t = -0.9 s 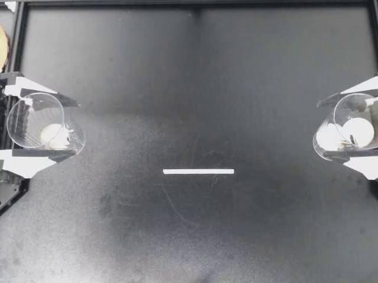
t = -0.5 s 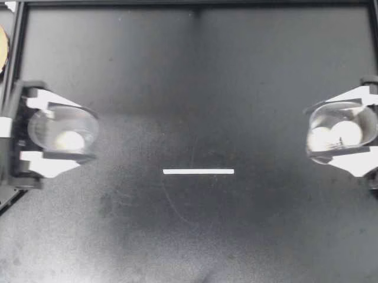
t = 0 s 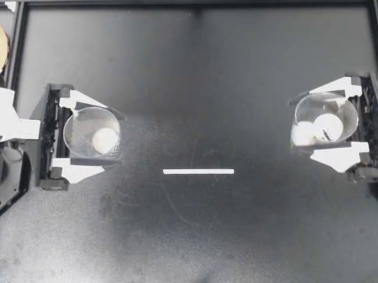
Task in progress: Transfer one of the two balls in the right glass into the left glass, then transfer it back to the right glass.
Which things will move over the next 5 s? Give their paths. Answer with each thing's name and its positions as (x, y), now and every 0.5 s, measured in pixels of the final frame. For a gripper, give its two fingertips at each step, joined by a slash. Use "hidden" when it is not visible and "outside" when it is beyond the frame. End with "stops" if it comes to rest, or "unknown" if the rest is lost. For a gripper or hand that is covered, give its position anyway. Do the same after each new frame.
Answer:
clear plastic glass: (93, 134) (112, 135) (140, 141) (168, 141) (176, 141) (179, 142) (184, 143) (189, 143) (189, 143) (189, 143) (176, 144)
clear plastic glass: (323, 121) (301, 85) (254, 69) (217, 65) (207, 60) (201, 55) (195, 53) (189, 52) (190, 49) (191, 49) (211, 57)
white ping-pong ball: (106, 141) (124, 148) (149, 154) (174, 153) (183, 152) (186, 151) (186, 152) (186, 153) (188, 150) (187, 152) (174, 152)
white ping-pong ball: (328, 128) (305, 95) (258, 76) (222, 68) (211, 64) (205, 62) (198, 62) (192, 62) (193, 61) (193, 71) (182, 117)
white ping-pong ball: (304, 134) (282, 96) (243, 68) (213, 53) (208, 45) (206, 40) (202, 38) (197, 37) (198, 34) (198, 45) (216, 50)
robot's left gripper: (113, 112)/(110, 161) (129, 112)/(127, 161) (155, 119)/(153, 166) (182, 118)/(183, 164) (190, 121)/(190, 167) (192, 120)/(192, 167) (200, 121)/(201, 167) stops
robot's right gripper: (295, 146)/(292, 97) (269, 107)/(276, 57) (219, 91)/(229, 35) (185, 83)/(192, 28) (176, 79)/(185, 30) (173, 73)/(183, 30) (164, 69)/(172, 34) (163, 68)/(170, 37) (162, 66)/(172, 36) (163, 65)/(173, 37) (164, 71)/(176, 30)

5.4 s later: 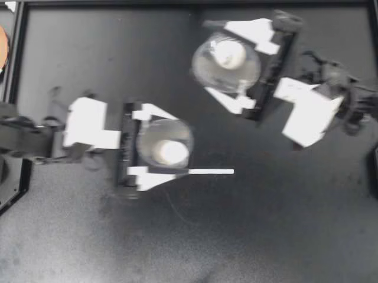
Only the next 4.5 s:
clear plastic glass: (165, 144) (103, 119) (89, 89) (111, 71) (135, 65) (138, 59) (136, 60) (134, 60) stops
clear plastic glass: (227, 63) (258, 91) (211, 127) (173, 154) (164, 156) (157, 156) (153, 153) (151, 150) (150, 147) (150, 145)
white ping-pong ball: (165, 152) (105, 117) (92, 77) (110, 59) (134, 57) (141, 54) (137, 49) (134, 45) (133, 48) (132, 59)
white ping-pong ball: (174, 153) (114, 125) (97, 92) (117, 76) (139, 71) (137, 70) (136, 71) (135, 72) (134, 75) (133, 84)
white ping-pong ball: (229, 54) (250, 106) (214, 146) (172, 171) (171, 169) (164, 169) (161, 166) (158, 163) (158, 160) (155, 158)
robot's left gripper: (175, 123)/(174, 168) (120, 90)/(122, 142) (103, 52)/(113, 105) (122, 40)/(132, 90) (145, 38)/(153, 83) (146, 36)/(156, 77) (144, 41)/(154, 76) (142, 45)/(153, 76) (141, 47)/(152, 75) (139, 47)/(151, 74)
robot's right gripper: (200, 75)/(218, 24) (226, 115)/(236, 66) (185, 155)/(188, 109) (154, 183)/(151, 137) (144, 185)/(141, 140) (137, 185)/(135, 140) (134, 181)/(133, 137) (131, 176)/(131, 133) (130, 172)/(131, 129) (130, 171)/(131, 128)

